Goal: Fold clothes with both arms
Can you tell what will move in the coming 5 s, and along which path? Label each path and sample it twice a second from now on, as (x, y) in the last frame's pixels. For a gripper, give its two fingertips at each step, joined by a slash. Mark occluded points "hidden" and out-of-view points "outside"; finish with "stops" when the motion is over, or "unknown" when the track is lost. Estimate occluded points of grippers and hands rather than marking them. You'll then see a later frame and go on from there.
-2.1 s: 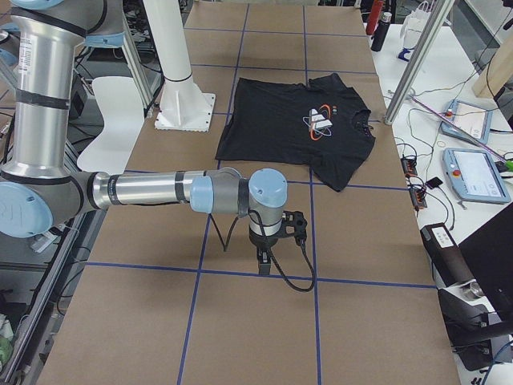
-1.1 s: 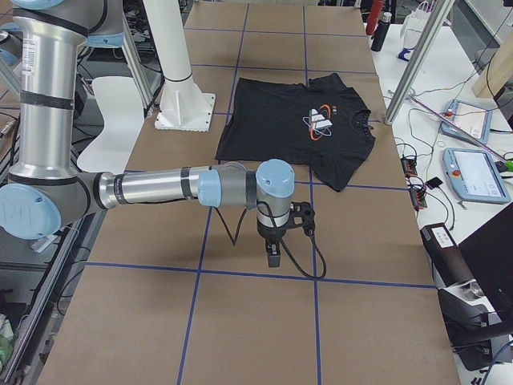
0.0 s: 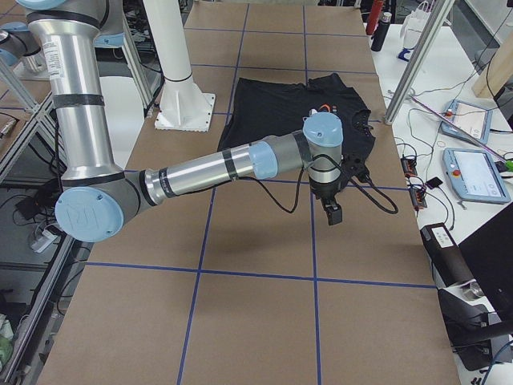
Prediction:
robot's right gripper: (320, 199)/(332, 222) (331, 192)/(341, 214) (344, 174)/(349, 193) (341, 176)/(345, 194) (340, 181)/(343, 192) (341, 185)/(342, 190) (340, 188)/(341, 190) (341, 186)/(341, 186) (345, 161)/(345, 161) (341, 134)/(341, 134) (337, 132)/(337, 132)

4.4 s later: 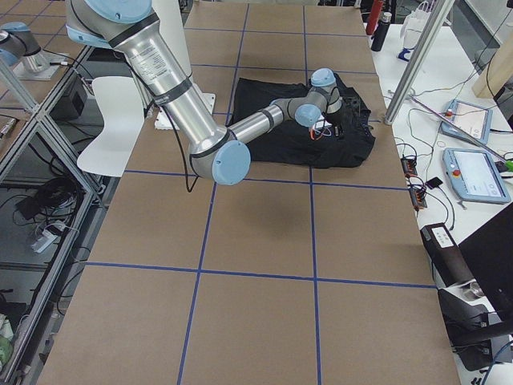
robot's left gripper: outside outside outside outside/(313, 4) (328, 12)/(323, 20) (336, 36)/(334, 43) (337, 56)/(335, 64) (337, 66)/(335, 73) (338, 71)/(337, 77) stops
robot's right gripper: (342, 138)/(342, 138) (338, 132)/(338, 132) (335, 131)/(335, 133) (336, 123)/(335, 136) (337, 130)/(338, 145) (337, 154)/(344, 173) (331, 186)/(341, 208) (329, 191)/(339, 213) stops

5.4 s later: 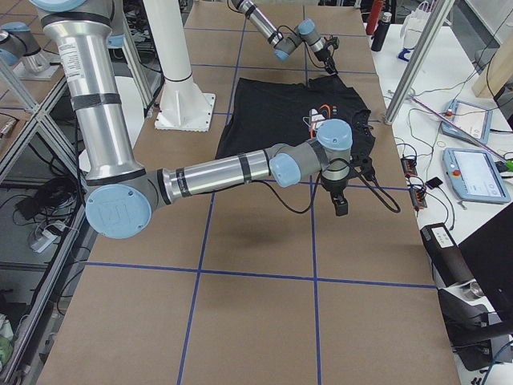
robot's left gripper: (336, 75)/(335, 79) (337, 76)/(337, 76) (338, 75)/(338, 75) (335, 83)/(335, 83) (337, 92)/(337, 92) (336, 94)/(338, 96) (330, 81)/(331, 89) (310, 56)/(307, 64) (285, 48)/(281, 54) (266, 57)/(261, 63) (249, 69)/(245, 75)
robot's right gripper: (329, 191)/(339, 213) (329, 191)/(339, 213) (330, 190)/(339, 213) (330, 190)/(339, 213) (330, 190)/(339, 213) (330, 190)/(339, 213) (332, 180)/(340, 203) (318, 151)/(321, 172) (279, 135)/(277, 154) (252, 133)/(249, 150) (245, 132)/(241, 149)

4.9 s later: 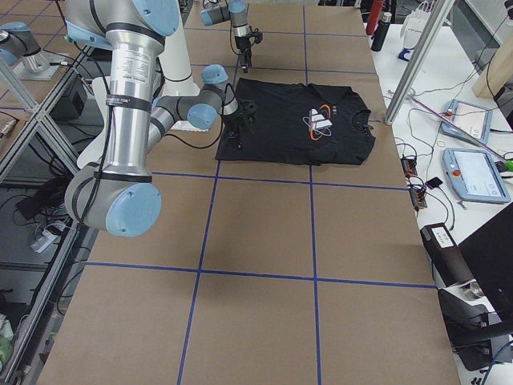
robot's left gripper: (250, 67)/(246, 73) (246, 77)/(243, 81) (246, 79)/(243, 83) (244, 79)/(242, 83) (242, 80)/(240, 83) (240, 81)/(239, 84) (240, 81)/(238, 83) (239, 81)/(239, 81) stops
robot's right gripper: (245, 132)/(241, 149) (245, 132)/(241, 149) (246, 131)/(242, 148) (246, 132)/(242, 149) (247, 132)/(243, 149) (247, 132)/(243, 149) (247, 132)/(243, 149) (246, 132)/(243, 149) (246, 138)/(243, 155) (237, 147)/(232, 163) (226, 150)/(222, 163)

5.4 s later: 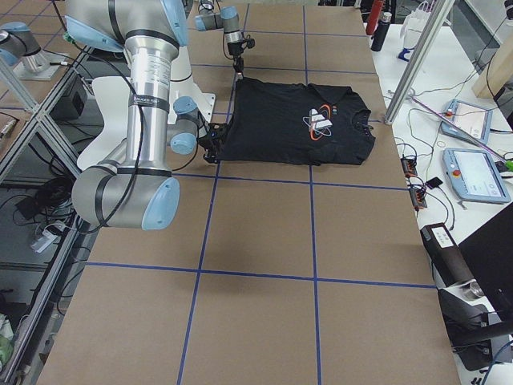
black printed T-shirt: (296, 124) (296, 124) (296, 124) (296, 123) (296, 123) (296, 123) (289, 118) (281, 112) (272, 109) (268, 112) (281, 116)
robot's left gripper: (241, 80)/(241, 80) (241, 80)/(241, 80) (241, 80)/(241, 80) (241, 80)/(241, 80) (241, 80)/(241, 80) (241, 79)/(241, 79) (238, 66)/(238, 66) (240, 48)/(240, 48) (225, 36)/(225, 36) (235, 44)/(235, 44) (272, 48)/(272, 48)
robot's right gripper: (221, 152)/(218, 163) (219, 153)/(216, 163) (220, 152)/(218, 158) (220, 154)/(219, 160) (220, 156)/(220, 159) (221, 157)/(221, 158) (231, 143)/(231, 143) (223, 115)/(223, 116) (196, 100)/(196, 100) (216, 110)/(216, 111) (258, 120)/(258, 120)

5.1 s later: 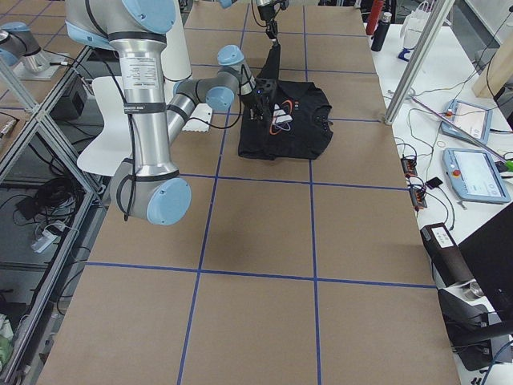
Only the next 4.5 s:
black printed T-shirt: (283, 117) (286, 118) (289, 118) (292, 119) (294, 118) stops
robot's left gripper: (277, 47)/(276, 48) (292, 51)/(292, 51) (308, 64)/(308, 64) (318, 73)/(318, 73) (322, 70)/(322, 70) (324, 74)/(324, 74) (324, 76)/(324, 77) (323, 70)/(321, 77) (306, 57)/(300, 65) (286, 63)/(280, 68)
robot's right gripper: (264, 121)/(264, 121) (284, 119)/(284, 119) (304, 123)/(304, 123) (313, 138)/(313, 138) (317, 144)/(317, 144) (319, 148)/(319, 148) (320, 149)/(320, 149) (323, 138)/(321, 147) (322, 129)/(319, 145) (319, 128)/(316, 145)

